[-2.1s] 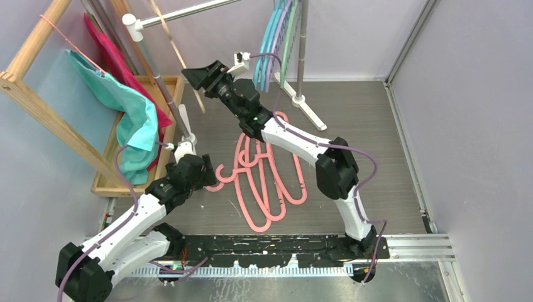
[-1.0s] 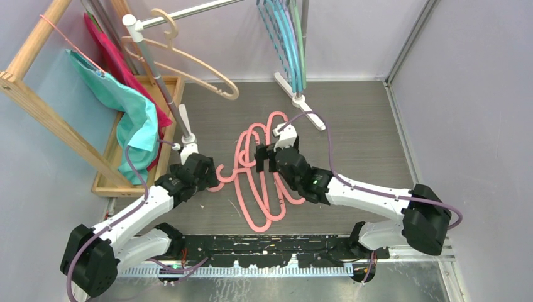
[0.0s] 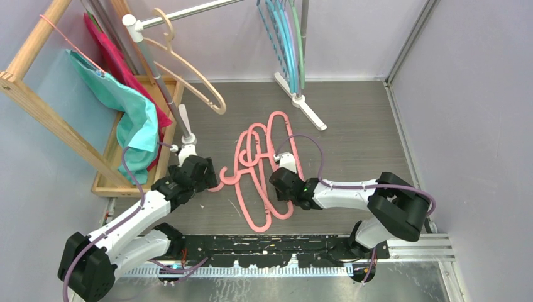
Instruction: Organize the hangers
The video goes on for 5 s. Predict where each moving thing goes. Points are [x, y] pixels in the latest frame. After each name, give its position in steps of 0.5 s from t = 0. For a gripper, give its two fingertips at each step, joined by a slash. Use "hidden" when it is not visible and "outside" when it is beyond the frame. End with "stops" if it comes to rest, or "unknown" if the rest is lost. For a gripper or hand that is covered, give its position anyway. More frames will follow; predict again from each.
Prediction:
beige wooden hanger: [182, 68] [184, 68] [184, 68] [180, 67] [181, 67] [184, 64] [176, 67] [174, 68] [171, 72] [166, 75] [163, 75]
pink plastic hanger: [274, 157] [266, 148] [258, 137] [251, 121] [234, 99] [213, 67] [203, 52] [198, 54] [185, 61] [174, 64] [168, 69]
robot's right gripper: [280, 190]/[289, 187] [282, 187]/[286, 186] [264, 173]/[268, 172] [255, 154]/[258, 154] [235, 136]/[237, 136] [211, 103]/[213, 103] [199, 90]/[202, 91] [192, 90]/[194, 91] [180, 95]/[182, 96] [169, 106]/[174, 107] [191, 128]/[208, 125]

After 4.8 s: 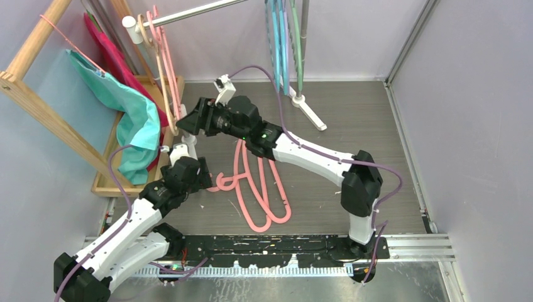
pink plastic hanger: [257, 174] [257, 174] [257, 172] [257, 172] [262, 171] [263, 154] [255, 130] [225, 94] [210, 59] [200, 52] [189, 57]
robot's right gripper: [178, 124]/[192, 123] [225, 153]/[243, 145] [253, 208]/[267, 196] [260, 203]/[268, 198] [266, 200]/[267, 199] [271, 184]/[274, 182] [261, 169]/[264, 168] [233, 136]/[235, 135] [210, 87]/[213, 87] [197, 83]/[200, 83] [198, 91]/[207, 93]

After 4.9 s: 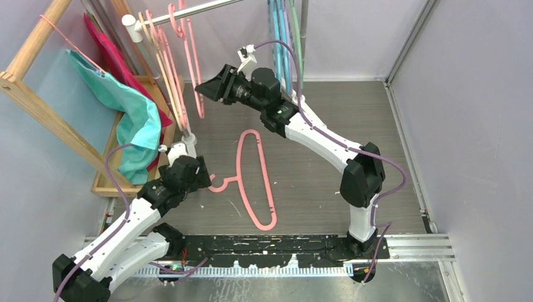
pink plastic hanger: [251, 179] [251, 179] [251, 179] [250, 179] [255, 177] [255, 161] [256, 143] [265, 129] [262, 107] [245, 77] [231, 55]
robot's right gripper: [196, 89]/[204, 90] [226, 125]/[244, 119] [246, 212]/[261, 197] [246, 213]/[260, 200] [250, 209]/[251, 208] [261, 184]/[263, 183] [268, 179]/[270, 178] [274, 164]/[276, 163] [268, 146]/[270, 145] [249, 117]/[251, 117] [231, 83]/[233, 84]

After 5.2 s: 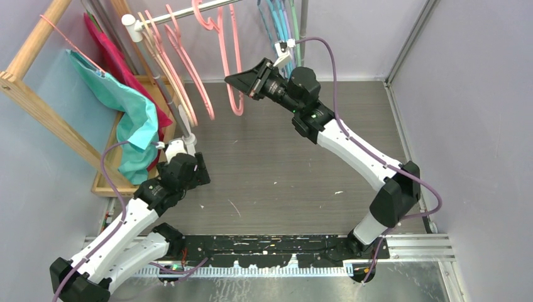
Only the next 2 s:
pink plastic hanger: [188, 63] [187, 62] [186, 63] [181, 65] [176, 67]
pink plastic hanger: [227, 50] [212, 45] [210, 50] [210, 52] [206, 53]
robot's right gripper: [226, 79]/[228, 80] [214, 74]/[216, 75] [225, 79]/[234, 83] [258, 118]/[277, 117] [283, 160]/[305, 158]

